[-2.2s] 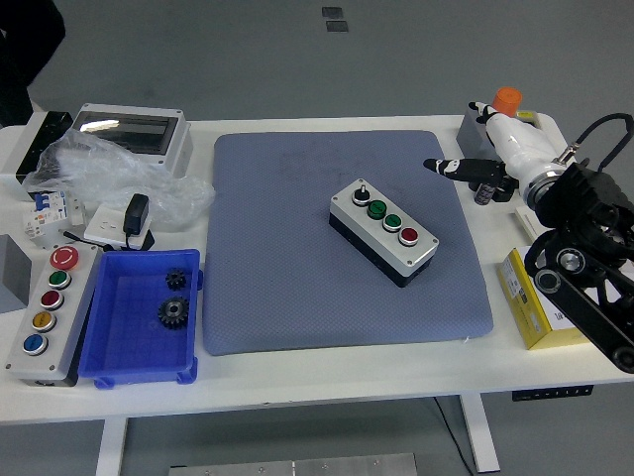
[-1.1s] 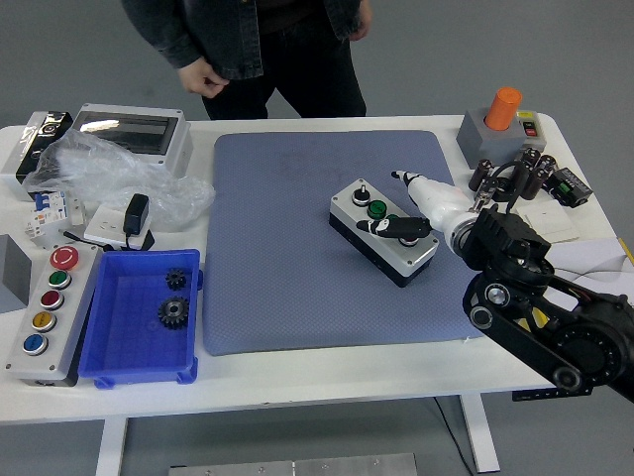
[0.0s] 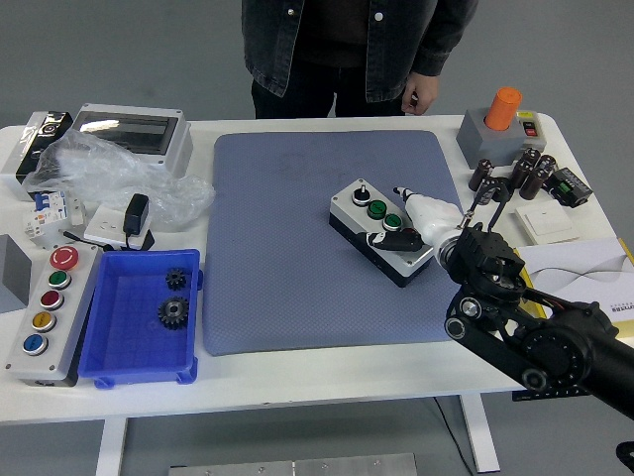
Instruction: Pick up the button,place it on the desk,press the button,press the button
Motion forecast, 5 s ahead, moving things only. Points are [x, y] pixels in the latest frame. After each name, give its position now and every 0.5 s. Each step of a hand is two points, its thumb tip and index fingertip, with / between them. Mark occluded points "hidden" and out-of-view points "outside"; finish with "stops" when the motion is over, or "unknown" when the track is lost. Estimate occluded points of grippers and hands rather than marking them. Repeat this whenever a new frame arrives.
grey four-button control box: [383, 232] [383, 234] [380, 238] [379, 235] [377, 230] [363, 220] [334, 235] [334, 241] [339, 247] stops
white and black robot hand: [357, 238]/[394, 190] [359, 253]/[389, 193] [357, 253]/[387, 202] [357, 249]/[387, 200] [357, 245]/[386, 195] [348, 242]/[365, 185] [329, 264]/[324, 201] [332, 269]/[318, 211] [336, 273]/[322, 216] stops
human hand on the left: outside [219, 44]/[211, 56] [229, 88]/[228, 94] [240, 96]/[239, 101] [247, 94]/[244, 99] [248, 95]/[245, 100] [248, 95]/[245, 100] [249, 96]/[246, 101] [249, 96]/[246, 101] [249, 89]/[245, 94] [236, 56]/[232, 61]
human hand on the right: [405, 107]/[413, 112] [423, 78]/[428, 83] [418, 90]/[424, 95] [415, 93]/[422, 98] [414, 91]/[421, 96] [414, 90]/[421, 95] [414, 90]/[421, 95] [414, 92]/[421, 97] [414, 92]/[421, 97] [413, 89]/[420, 94] [403, 82]/[411, 87]

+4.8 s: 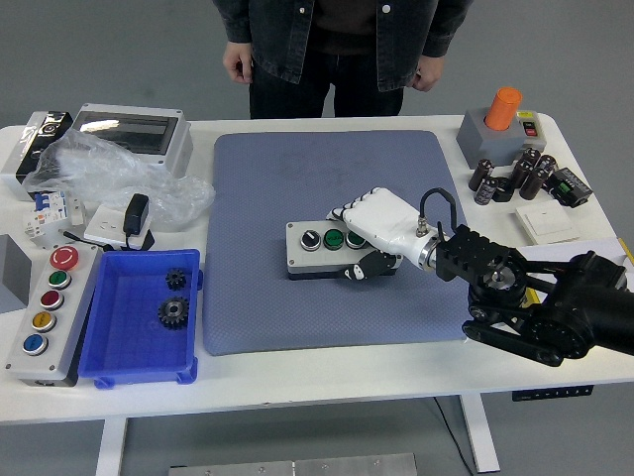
white and black robot hand: [340, 273]/[327, 216] [340, 273]/[327, 216] [341, 270]/[327, 213] [344, 267]/[325, 200] [355, 249]/[345, 168] [376, 225]/[382, 130] [407, 236]/[385, 206] [397, 244]/[383, 217] [394, 248]/[381, 222] [394, 247]/[382, 221] [403, 204]/[388, 176]
human hand on the left: [249, 78]/[245, 83] [216, 22]/[212, 27] outside outside outside outside outside outside outside outside outside
human hand on the right: [412, 84]/[419, 89] [389, 77]/[400, 83] [218, 41]/[227, 46] outside outside outside outside outside outside outside outside

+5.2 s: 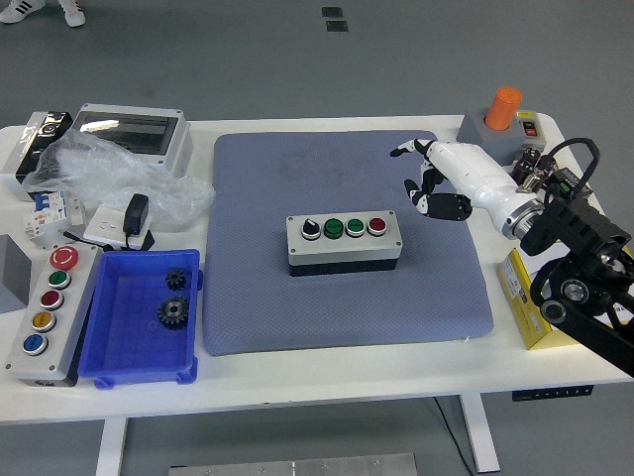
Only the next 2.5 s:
white and black robot hand: [407, 182]/[391, 154] [425, 150]/[439, 104] [453, 123]/[475, 81] [493, 95]/[512, 61] [528, 84]/[546, 52] [542, 84]/[557, 58]

